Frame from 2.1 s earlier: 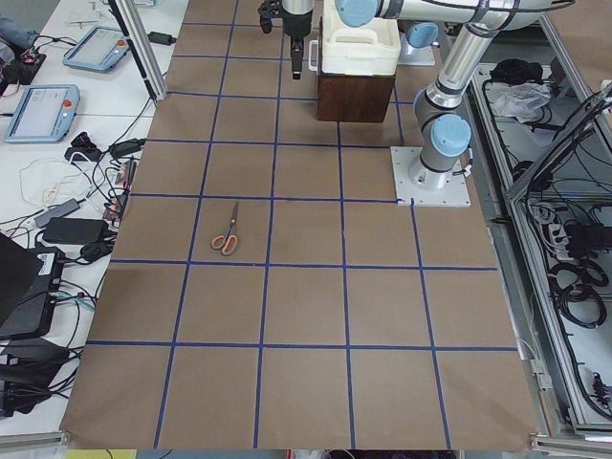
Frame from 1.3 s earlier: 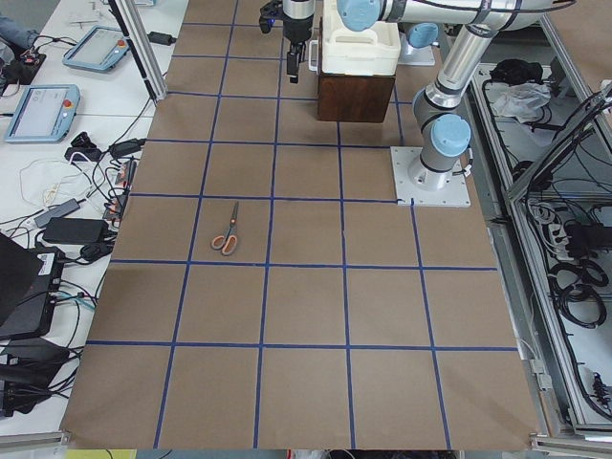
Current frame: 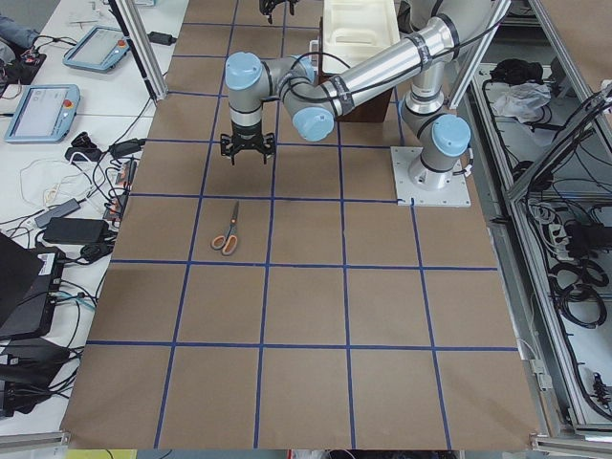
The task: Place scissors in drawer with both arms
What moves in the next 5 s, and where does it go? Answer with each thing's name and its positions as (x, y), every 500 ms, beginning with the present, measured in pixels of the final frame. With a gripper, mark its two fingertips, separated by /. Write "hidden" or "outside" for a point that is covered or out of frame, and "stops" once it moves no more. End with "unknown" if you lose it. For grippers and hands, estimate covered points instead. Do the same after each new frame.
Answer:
orange-handled scissors: (229, 233) (229, 233) (229, 233) (229, 233) (229, 233) (229, 233) (228, 234) (226, 234) (225, 228) (226, 218) (226, 208)
robot's left gripper: (234, 166)/(262, 165) (226, 198)/(252, 204) (221, 218)/(246, 225) (223, 223)/(247, 228) (222, 226)/(245, 231) (223, 227)/(244, 232) (226, 230)/(239, 233) (225, 231)/(234, 233) (223, 226)/(231, 228) (222, 212)/(231, 213) (224, 205)/(233, 206)
robot's right gripper: (271, 26)/(291, 18) (276, 45)/(297, 38) (281, 57)/(303, 51) (286, 61)/(307, 54) (289, 59)/(310, 53) (291, 61)/(312, 54) (294, 62)/(314, 55) (294, 64)/(313, 56) stops

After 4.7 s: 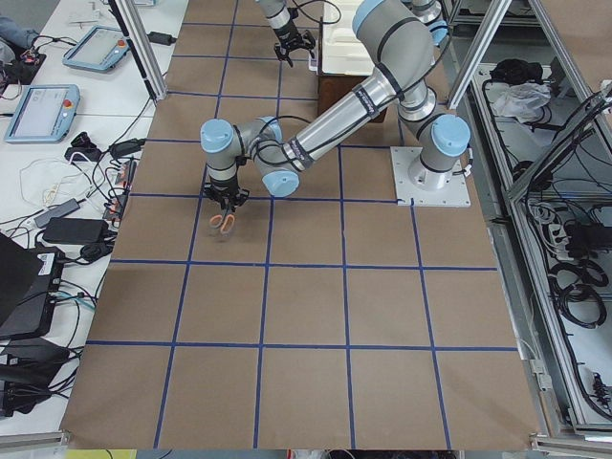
orange-handled scissors: (227, 212) (226, 204) (226, 195) (226, 188) (227, 183) (228, 173) (230, 164) (232, 159) (233, 157) stops
light wooden drawer with white handle: (341, 62) (340, 62) (338, 62) (334, 62) (327, 62) (322, 62) (317, 62) (312, 62) (308, 62) (304, 62) (302, 62)
robot's left gripper: (224, 209)/(233, 211) (223, 197)/(232, 199) (224, 188)/(233, 190) (223, 182)/(232, 184) (224, 181)/(233, 183) (225, 178)/(234, 180) (227, 167)/(236, 169) (230, 153)/(239, 155) stops
robot's right gripper: (294, 67)/(313, 59) (296, 69)/(316, 61) (291, 71)/(311, 63) (284, 70)/(304, 63) (279, 70)/(300, 63) (273, 70)/(293, 64) (268, 70)/(289, 63) (263, 70)/(283, 63) (257, 70)/(278, 64) (253, 69)/(274, 63) (251, 70)/(272, 64)

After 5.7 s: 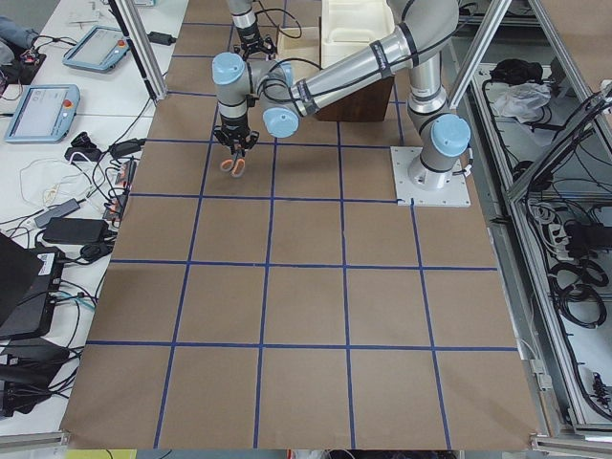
orange-handled scissors: (236, 156) (236, 155) (238, 149) (244, 130) (250, 111) (258, 91) (268, 69) (281, 59) (289, 56) (293, 58) (296, 61)
robot's left gripper: (234, 154)/(243, 155) (234, 154)/(243, 155) (234, 152)/(243, 153) (234, 137)/(243, 138) (245, 112)/(254, 114) (253, 91)/(262, 93) (265, 68)/(274, 70) (279, 56)/(287, 57) (287, 55)/(295, 56) (291, 58)/(299, 58) (293, 61)/(301, 60)
robot's right gripper: (250, 72)/(270, 65) (249, 71)/(270, 65) (247, 70)/(268, 64) (248, 61)/(270, 55) (247, 34)/(269, 27) outside outside outside outside stops

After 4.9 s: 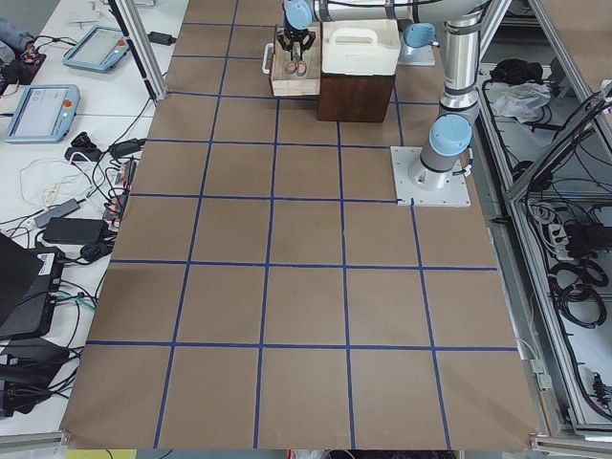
robot's left gripper: (293, 60)/(300, 60) (295, 62)/(302, 62) (297, 65)/(304, 64) (297, 67)/(304, 66) (296, 64)/(304, 64) (296, 64)/(305, 64) (290, 60)/(309, 58) (281, 43)/(301, 42) (271, 37)/(292, 32) (276, 45)/(295, 32) (282, 54)/(296, 36)

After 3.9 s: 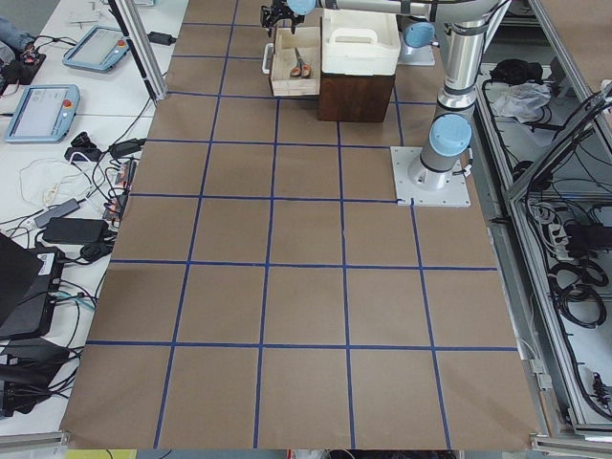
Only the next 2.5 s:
robot's left gripper: (270, 37)/(291, 33) (275, 43)/(295, 32) (281, 53)/(295, 36) (297, 60)/(305, 39) (295, 68)/(298, 47) (295, 73)/(295, 51)

